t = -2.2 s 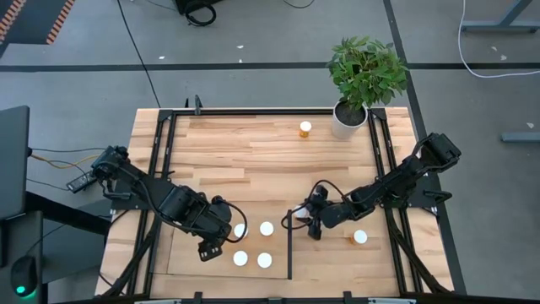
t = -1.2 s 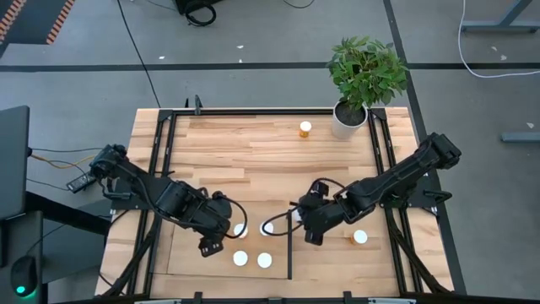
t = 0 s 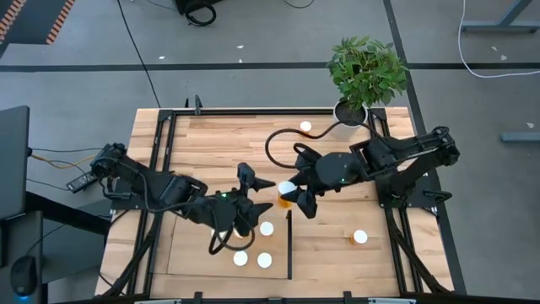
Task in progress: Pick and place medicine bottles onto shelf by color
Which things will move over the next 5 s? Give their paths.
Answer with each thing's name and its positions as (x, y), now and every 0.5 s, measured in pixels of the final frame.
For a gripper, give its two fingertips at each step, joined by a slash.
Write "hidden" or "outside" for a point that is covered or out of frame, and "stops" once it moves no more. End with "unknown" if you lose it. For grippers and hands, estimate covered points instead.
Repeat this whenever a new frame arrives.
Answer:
orange pill bottle with white cap: (286, 193) (287, 196) (286, 197) (283, 196) (282, 195) (272, 198) (257, 205) (235, 215) (220, 227) (215, 238) (213, 249)
robot's left gripper: (275, 184)/(273, 204) (272, 178)/(275, 207) (273, 191)/(275, 216) (279, 182)/(282, 206) (284, 186)/(286, 202) (282, 187)/(284, 201) (258, 194)/(260, 207) (232, 205)/(238, 217) (219, 221)/(225, 230) (217, 244)/(221, 256) (215, 245)/(217, 258)
robot's right gripper: (282, 197)/(286, 185) (284, 203)/(286, 189) (282, 206)/(281, 189) (280, 205)/(279, 189) (279, 202)/(279, 186) (278, 199)/(278, 183) (294, 179)/(295, 163) (329, 155)/(332, 140) (332, 165)/(335, 150) (337, 146)/(344, 133) (340, 131)/(350, 118)

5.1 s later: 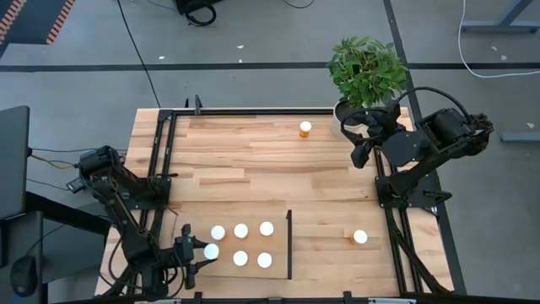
orange pill bottle with white cap: (213, 252) (216, 257) (220, 262) (221, 261) (221, 259) stops
robot's left gripper: (216, 247)/(217, 259) (222, 248)/(222, 260) (224, 258)/(221, 271) (224, 255)/(221, 267) (224, 253)/(221, 270) (225, 254)/(221, 272) (224, 251)/(220, 268) (226, 251)/(223, 269) (234, 235)/(233, 253) (260, 163)/(265, 175) (273, 121)/(278, 131)
robot's right gripper: (341, 130)/(351, 118) (345, 129)/(355, 116) (346, 129)/(356, 115) (344, 135)/(354, 122) (344, 137)/(353, 124) (344, 139)/(352, 126) (344, 140)/(352, 127) (344, 143)/(352, 130) (338, 145)/(346, 132) (339, 152)/(346, 139) (340, 129)/(350, 119)

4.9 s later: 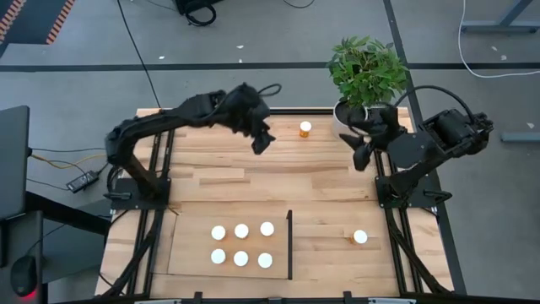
robot's left gripper: (270, 130)/(274, 140) (292, 103)/(299, 113) (301, 116)/(309, 126) (300, 117)/(309, 127) (295, 121)/(303, 132) (257, 126)/(262, 137) (230, 124)/(236, 133) (214, 137)/(222, 145) stops
robot's right gripper: (340, 135)/(349, 124) (338, 115)/(350, 107) (337, 117)/(349, 108) (337, 122)/(348, 112) (325, 135)/(335, 126) (305, 131)/(316, 120) (295, 135)/(307, 124) (292, 137)/(304, 127) (294, 133)/(308, 121) (298, 133)/(312, 122) (300, 134)/(310, 126)

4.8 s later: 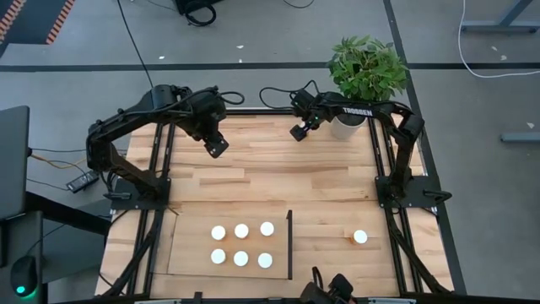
orange pill bottle with white cap: (305, 129) (304, 128) (286, 138) (262, 155) (247, 165) (239, 174) stops
robot's left gripper: (214, 137)/(221, 144) (214, 137)/(220, 144) (212, 136)/(218, 144) (207, 135)/(213, 142) (195, 129)/(201, 136) (194, 129)/(201, 136) (194, 129)/(201, 136) (194, 127)/(200, 135) (208, 137)/(217, 148) (234, 160)/(236, 178) (238, 162)/(240, 180)
robot's right gripper: (299, 134)/(312, 124) (300, 135)/(308, 129) (283, 147)/(290, 139) (262, 159)/(268, 151) (241, 169)/(245, 159) (244, 181)/(248, 171) (240, 183)/(245, 170) (249, 169)/(256, 154) (274, 144)/(283, 127) (300, 111)/(314, 96) (297, 127)/(310, 111)

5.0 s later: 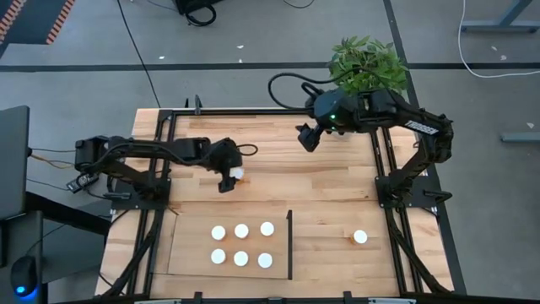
orange pill bottle with white cap: (238, 176) (238, 176) (238, 176) (238, 176) hidden hidden hidden hidden hidden (198, 228) hidden
robot's left gripper: (238, 162)/(240, 180) (240, 167)/(242, 184) (239, 169)/(241, 183) (240, 172)/(241, 182) (238, 169)/(240, 180) (224, 178)/(228, 188) (208, 200)/(215, 209) (194, 214)/(203, 222) (191, 219)/(200, 227) (200, 220)/(203, 232) (197, 229)/(197, 243)
robot's right gripper: (297, 127)/(310, 111) (296, 131)/(310, 117) (297, 131)/(311, 117) (297, 131)/(311, 117) (303, 128)/(318, 112) (318, 116)/(335, 101) (332, 101)/(350, 87) (339, 97)/(356, 83) (340, 96)/(358, 81) (343, 93)/(360, 79) (349, 92)/(367, 77)

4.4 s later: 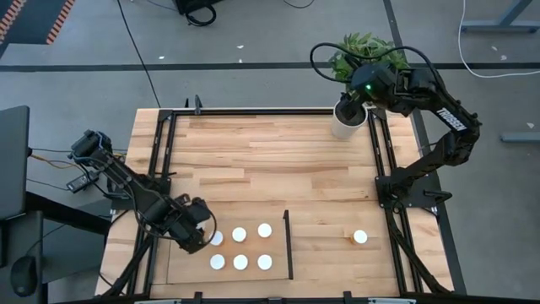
orange pill bottle with white cap: (198, 228) hidden hidden hidden hidden hidden hidden (192, 236) stops
robot's left gripper: (200, 220)/(204, 231) (199, 227)/(198, 241) (191, 232)/(190, 246) (194, 234)/(192, 248) (195, 234)/(193, 249) (192, 228)/(190, 245) (191, 225)/(190, 242) (193, 226)/(190, 244) (228, 198)/(228, 217) (283, 175)/(285, 194) (282, 154)/(287, 172)
robot's right gripper: (342, 93)/(360, 79) (347, 93)/(364, 78) (354, 89)/(372, 75) (353, 90)/(372, 75) (353, 90)/(372, 75) (353, 90)/(372, 75) (353, 90)/(372, 75) (354, 95)/(371, 81) (341, 124)/(353, 109) (350, 144)/(358, 129) (357, 195)/(367, 183)

